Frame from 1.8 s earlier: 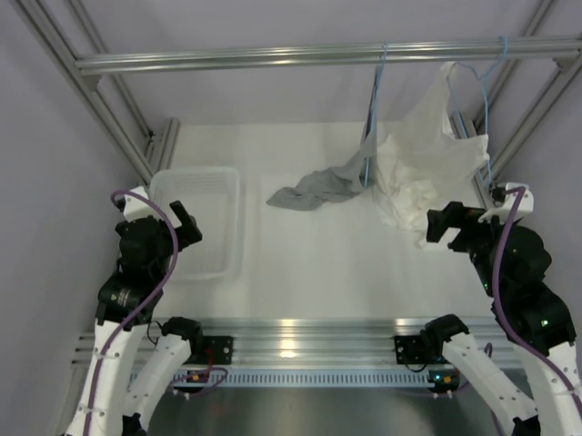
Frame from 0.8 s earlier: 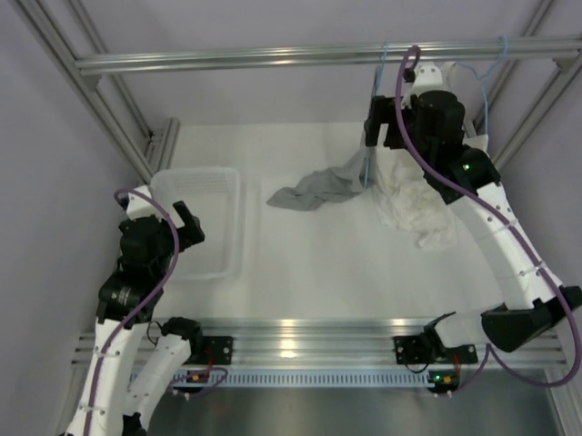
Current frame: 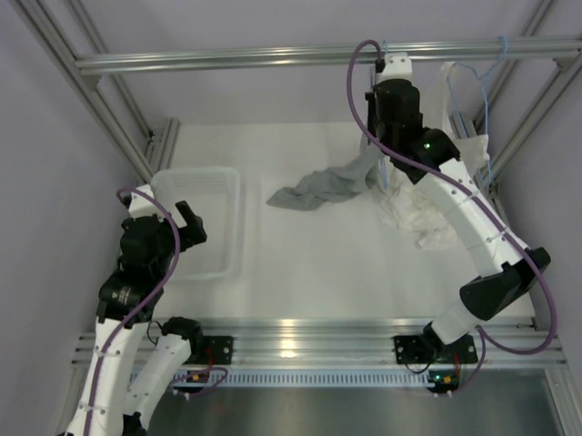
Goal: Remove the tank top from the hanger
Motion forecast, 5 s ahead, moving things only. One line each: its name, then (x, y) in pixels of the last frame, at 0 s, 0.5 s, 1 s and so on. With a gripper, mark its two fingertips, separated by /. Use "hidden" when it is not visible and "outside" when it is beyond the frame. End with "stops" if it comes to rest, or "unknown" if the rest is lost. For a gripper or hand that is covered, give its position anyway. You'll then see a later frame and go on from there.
grey tank top: (337, 177) (342, 175) (346, 173) (352, 180) (368, 204) (371, 225) (369, 228) (368, 228) (367, 229) (361, 225) (352, 213)
light blue wire hanger: (380, 115) (386, 111) (389, 112) (396, 134) (400, 173) (409, 205) (408, 208) (404, 207) (403, 209) (404, 209) (406, 204)
robot's left gripper: (166, 229)/(200, 218) (168, 228)/(201, 218) (168, 228)/(202, 218) (176, 226)/(209, 218) (255, 195)/(280, 196) (353, 171)/(385, 191) (339, 171)/(372, 192) (334, 168)/(365, 187) (341, 166)/(357, 176) (334, 155)/(334, 155) (301, 106)/(301, 106)
robot's right gripper: (378, 112)/(378, 112) (386, 111)/(386, 111) (388, 101)/(388, 101) (402, 126)/(402, 126) (404, 168)/(404, 168) (409, 205)/(409, 205) (406, 202)/(406, 202) (401, 203)/(401, 203) (398, 208)/(398, 208) (399, 210)/(399, 210) (410, 234)/(410, 234)

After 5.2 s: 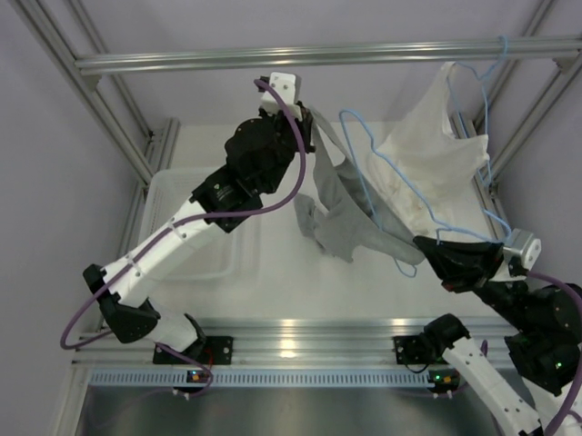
grey tank top: (348, 209) (339, 228) (336, 244) stops
light blue wire hanger: (407, 202) (420, 162) (418, 138) (414, 157) (405, 146) (417, 119) (407, 115) (412, 114) (427, 103) (409, 110) (410, 112)
robot's left gripper: (311, 110)/(311, 110) (356, 163)/(356, 163) (324, 183)/(352, 201) (251, 178)/(288, 181) (233, 190)/(270, 193) (225, 200)/(262, 204) (238, 209)/(273, 214) (239, 212)/(275, 218) (242, 214)/(277, 220) stops
robot's right gripper: (416, 236)/(416, 236) (422, 209)/(422, 209) (405, 175)/(405, 175) (414, 194)/(414, 194) (404, 150)/(404, 150) (415, 116)/(415, 116) (408, 116)/(408, 116) (414, 109)/(414, 109) (424, 90)/(424, 90) (408, 97)/(408, 97) (391, 118)/(416, 116)

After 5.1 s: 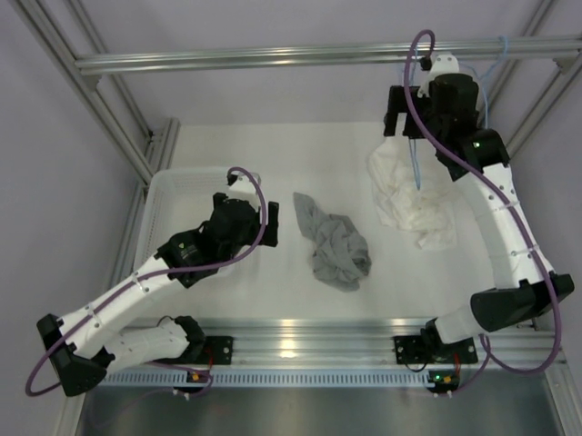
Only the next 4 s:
grey tank top: (336, 244) (336, 244) (329, 244) (311, 240) (207, 193) (198, 219) (200, 236) (200, 240) (200, 243)
light blue wire hanger: (411, 113) (401, 113) (409, 114) (405, 114) (394, 114) (410, 114) (398, 114) (397, 114) (406, 114)
robot's left gripper: (243, 217)/(277, 223) (281, 216)/(313, 226) (327, 246)/(351, 262) (313, 231)/(316, 232) (192, 181)/(198, 180) (183, 208)/(188, 206) (159, 201)/(195, 191) (112, 236)/(151, 219) (132, 246)/(169, 231)
robot's right gripper: (386, 119)/(423, 116) (429, 173)/(470, 172) (436, 212)/(478, 208) (438, 217)/(480, 210) (434, 218)/(475, 209) (433, 219)/(474, 209) (431, 218)/(472, 209) (443, 224)/(485, 222) (444, 228)/(487, 228)

